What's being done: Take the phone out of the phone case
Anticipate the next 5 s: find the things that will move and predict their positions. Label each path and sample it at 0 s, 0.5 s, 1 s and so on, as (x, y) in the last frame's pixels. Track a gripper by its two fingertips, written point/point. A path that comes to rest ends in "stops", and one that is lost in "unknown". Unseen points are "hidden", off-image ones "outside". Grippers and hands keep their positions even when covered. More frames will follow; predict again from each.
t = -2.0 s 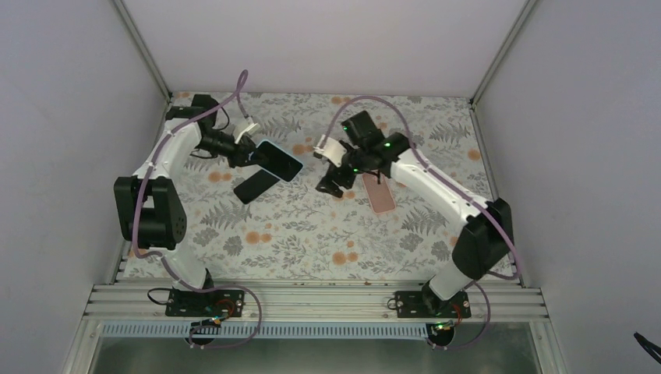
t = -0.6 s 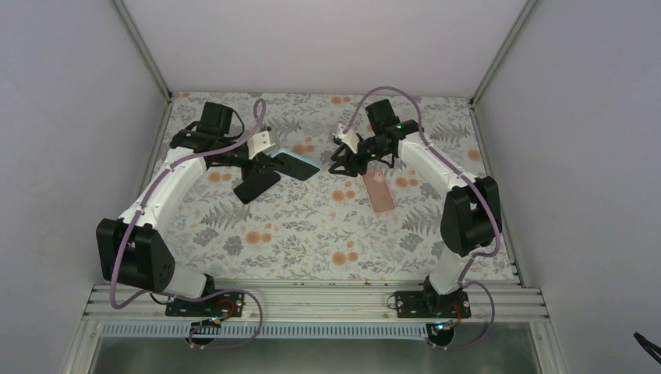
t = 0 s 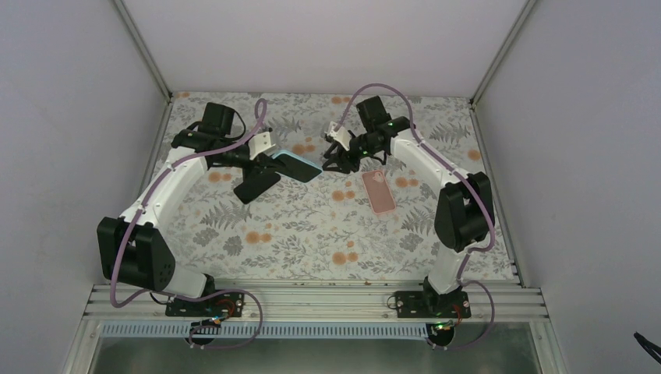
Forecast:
robot's right gripper: (324, 168)/(326, 157) (323, 174)/(325, 163) (322, 173)/(324, 163) (320, 169)/(322, 160) (322, 168)/(324, 157) (322, 164)/(324, 154) (327, 152)/(330, 141) (327, 178)/(328, 163) (324, 181)/(325, 167) (324, 176)/(325, 163) (321, 166)/(323, 154)

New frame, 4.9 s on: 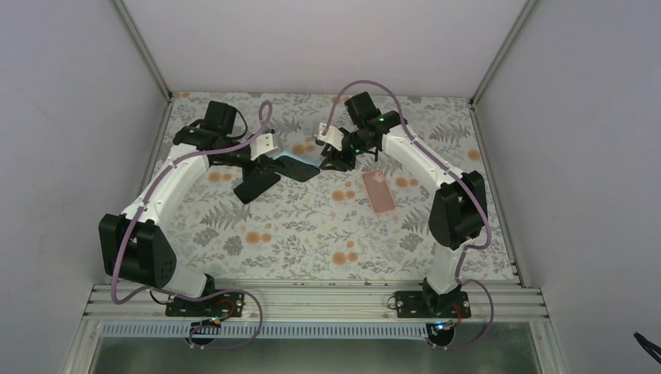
black smartphone: (295, 167) (295, 172) (292, 183) (298, 176) (315, 137) (326, 104) (324, 106) (323, 103) (322, 100) (321, 91) (319, 86)
light blue phone case: (295, 166) (295, 171) (292, 182) (298, 175) (315, 137) (327, 104) (325, 106) (324, 103) (323, 100) (323, 91) (321, 86)
robot's left gripper: (284, 166)/(284, 169) (285, 170)/(285, 173) (284, 181)/(284, 184) (287, 152)/(290, 182) (288, 106)/(303, 143) (314, 114)/(335, 141) (312, 108)/(336, 133) (310, 112)/(335, 135) (307, 108)/(332, 131) (299, 100)/(324, 121) (297, 93)/(316, 110)
robot's right gripper: (322, 167)/(324, 154) (315, 176)/(316, 164) (301, 191)/(300, 183) (298, 190)/(297, 188) (329, 139)/(330, 138) (333, 116)/(335, 115) (331, 117)/(332, 117) (329, 114)/(331, 114) (328, 114)/(330, 114) (326, 107)/(328, 107) (319, 101)/(320, 101)

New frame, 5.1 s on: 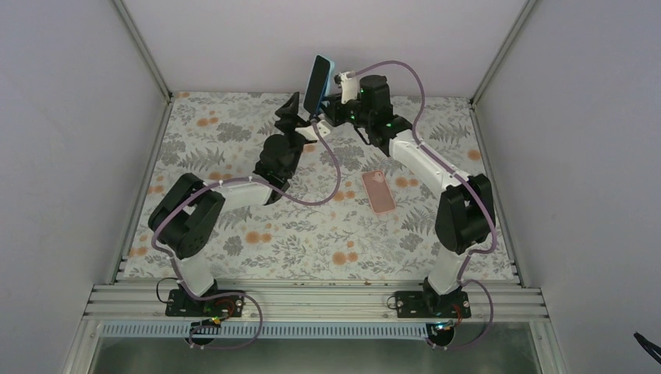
black smartphone: (318, 85) (318, 76) (317, 74) (316, 73) (317, 84) (311, 90) (267, 127) (222, 166) (213, 183) (217, 185) (220, 187)
light blue phone case: (320, 85) (321, 76) (321, 75) (322, 76) (325, 87) (339, 96) (339, 137) (338, 179) (340, 193) stops
robot's left gripper: (296, 92)/(315, 107) (296, 86)/(314, 98) (300, 90)/(312, 97) (307, 95)/(310, 97) (309, 104)/(311, 105) (299, 109)/(301, 111) (246, 143)/(247, 145) (207, 178)/(209, 180) (207, 186)/(211, 195) (224, 169)/(235, 196) (241, 134)/(256, 166)
robot's right gripper: (317, 102)/(319, 101) (316, 95)/(318, 95) (314, 94)/(315, 93) (314, 93)/(315, 92) (319, 103)/(321, 102) (345, 109)/(346, 108) (356, 142)/(357, 142) (347, 196)/(347, 195) (350, 201)/(353, 199) (348, 187)/(364, 176) (352, 159)/(370, 139)

